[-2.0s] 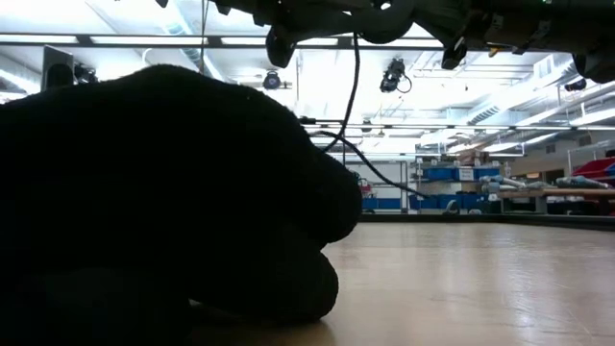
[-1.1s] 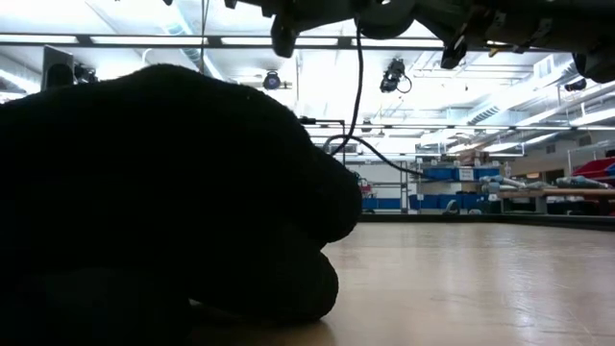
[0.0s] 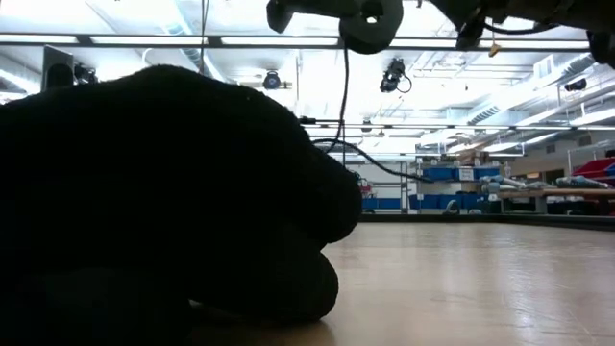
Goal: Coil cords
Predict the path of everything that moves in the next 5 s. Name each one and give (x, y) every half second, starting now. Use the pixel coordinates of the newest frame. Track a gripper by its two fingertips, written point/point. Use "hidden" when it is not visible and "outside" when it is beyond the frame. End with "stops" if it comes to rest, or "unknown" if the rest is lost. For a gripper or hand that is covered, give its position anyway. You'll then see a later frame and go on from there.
dark round spool: (371, 20) hidden hidden hidden hidden (390, 2) (381, 4) (371, 32) (357, 87) (349, 105) (356, 95)
black braided cord: (343, 139) (361, 112) (371, 88) (359, 82) (377, 93) (394, 100) (423, 49) (430, 71) (434, 163) (433, 206) (439, 206)
robot's left gripper: (355, 12)/(355, 12) outside outside outside outside outside (355, 8)/(355, 8) (354, 41)/(354, 40) (329, 123)/(329, 123) (330, 122)/(330, 122) (337, 112)/(337, 112)
robot's right gripper: outside (402, 30)/(398, 47) (374, 39)/(373, 50) (373, 35)/(373, 44) (374, 42)/(374, 42) (395, 63)/(394, 63) outside outside (430, 76)/(424, 94) (390, 64)/(387, 77) (347, 63)/(345, 76)

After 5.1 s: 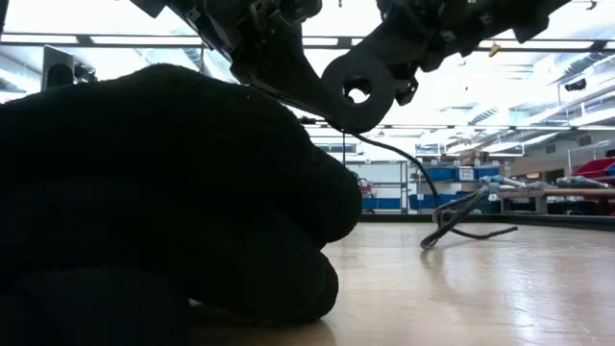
dark round spool: (357, 93) (358, 103) (358, 113) (368, 94) (381, 68) (376, 32) (370, 23) (366, 16) (364, 18) (362, 31) (359, 44)
black braided cord: (440, 206) (431, 208) (422, 210) (386, 206) (344, 200) (346, 161) (336, 152) (329, 146) (330, 149) (326, 161) (326, 169)
robot's left gripper: (337, 112)/(337, 112) (330, 114)/(330, 114) (314, 99)/(314, 98) (322, 79)/(322, 77) (341, 37)/(341, 34) (322, 40)/(322, 38) (339, 36)/(341, 28) (337, 58)/(340, 48) (348, 38)/(351, 27) (348, 40)/(348, 39) (345, 52)/(345, 52)
robot's right gripper: (341, 66)/(340, 79) (338, 101)/(338, 102) (351, 114)/(351, 114) (351, 69)/(351, 69) (384, 58)/(384, 58) (382, 23)/(382, 23) (371, 9)/(371, 9) (371, 5)/(371, 5) (371, 7)/(371, 7) (366, 24)/(366, 30) outside

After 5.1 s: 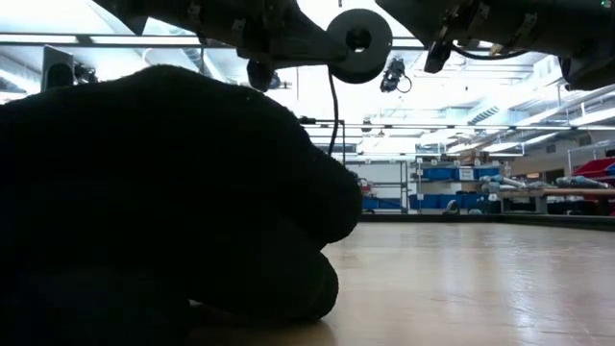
dark round spool: (358, 46) (346, 26) (352, 12) (360, 1) hidden hidden hidden (350, 25) (345, 29) (335, 27) (319, 44)
black braided cord: (327, 170) (307, 152) (319, 124) (334, 98) (333, 91) (332, 84) (350, 93) (368, 103) (394, 72) (424, 27) (387, 23)
robot's left gripper: (344, 54)/(345, 54) (323, 33)/(323, 33) outside outside outside outside outside (341, 16)/(341, 16) (324, 55)/(324, 55) (324, 48)/(324, 48) (312, 63)/(312, 63)
robot's right gripper: outside (379, 89)/(380, 98) (365, 78)/(362, 90) (360, 79)/(360, 87) (340, 62)/(341, 69) (338, 60)/(340, 66) (326, 54)/(328, 59) (347, 84)/(347, 85) (401, 39)/(401, 40) outside outside

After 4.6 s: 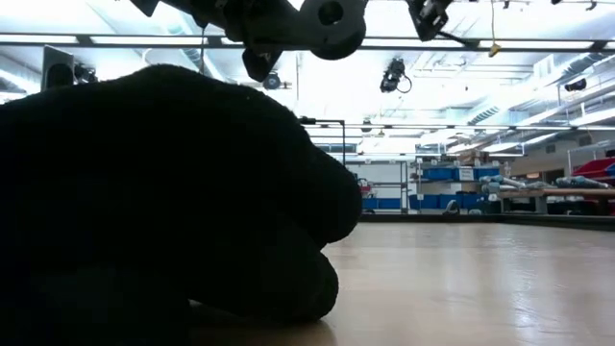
dark round spool: (332, 23) (315, 49) (330, 91) (337, 88) (338, 87) (340, 88) (340, 91) (340, 89) (340, 86) (348, 67) (349, 75)
black braided cord: (430, 21) (377, 23) (437, 208) (436, 204) (436, 204) (434, 204) (430, 204) (416, 204) (400, 204) (377, 204) (357, 210)
robot's left gripper: (324, 45)/(324, 45) (305, 74)/(305, 74) (318, 113)/(318, 113) (324, 111)/(324, 111) (326, 107)/(326, 107) (327, 102)/(327, 102) (327, 106)/(327, 106) (330, 97)/(330, 97) (324, 106)/(324, 106) (332, 84)/(332, 84) (329, 86)/(329, 85)
robot's right gripper: outside outside outside/(387, 14) (380, 25)/(378, 37) (338, 54)/(338, 64) (332, 67)/(331, 77) (334, 75)/(334, 75) (340, 46)/(339, 50) (337, 42)/(337, 48) (337, 58)/(337, 65) (342, 66)/(342, 66)

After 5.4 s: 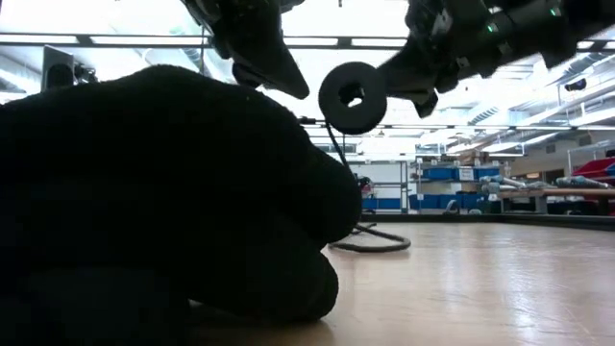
dark round spool: (353, 98) (363, 51) (373, 11) (382, 6) (377, 6) (372, 7) (362, 6) (363, 9) (365, 12) (368, 25) (370, 37)
black braided cord: (355, 218) (343, 167) (335, 124) (341, 113) (344, 109) (348, 105) (339, 105) (341, 110) (346, 117) (363, 103) (381, 89)
robot's left gripper: (307, 96)/(307, 94) (338, 61)/(339, 59) (342, 56)/(342, 53) (356, 39)/(357, 37) (325, 71)/(327, 69) (331, 84)/(335, 82) (329, 80)/(344, 72) (343, 102)/(358, 98) (354, 93)/(355, 93) (388, 73)/(389, 73) (397, 51)/(397, 51)
robot's right gripper: (357, 88)/(357, 88) (373, 30)/(373, 30) (389, 3)/(389, 3) outside outside outside outside outside (377, 3)/(377, 3) (374, 15)/(374, 15) (378, 28)/(378, 28)

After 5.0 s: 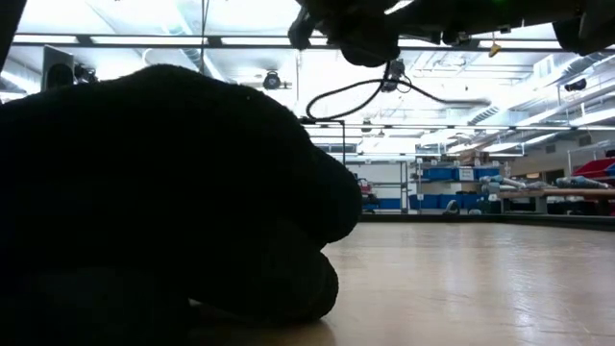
dark round spool: (370, 37) (370, 52) (371, 68) (394, 80) (408, 82) (417, 87) (426, 92) (435, 95) (441, 94) (431, 94) (423, 87)
black braided cord: (381, 89) (357, 86) (333, 82) (327, 75) (329, 86) (344, 103) (360, 120) (378, 130) (389, 126) (376, 126) (370, 117)
robot's left gripper: (397, 51)/(397, 51) (385, 34)/(385, 34) (368, 47)/(368, 47) (372, 51)/(372, 51) (369, 72)/(369, 72) (350, 102)/(351, 101) (314, 153)/(313, 153) (330, 133)/(330, 132) (327, 131)/(328, 127) (349, 129)/(356, 121) (364, 129)/(369, 125)
robot's right gripper: (378, 28)/(378, 28) (379, 41)/(379, 41) (379, 51)/(379, 51) (400, 64)/(400, 64) (413, 68)/(413, 68) (417, 58)/(417, 58) (421, 73)/(421, 73) (427, 75)/(427, 75) (436, 85)/(436, 85) (428, 84)/(428, 84) (421, 74)/(421, 74)

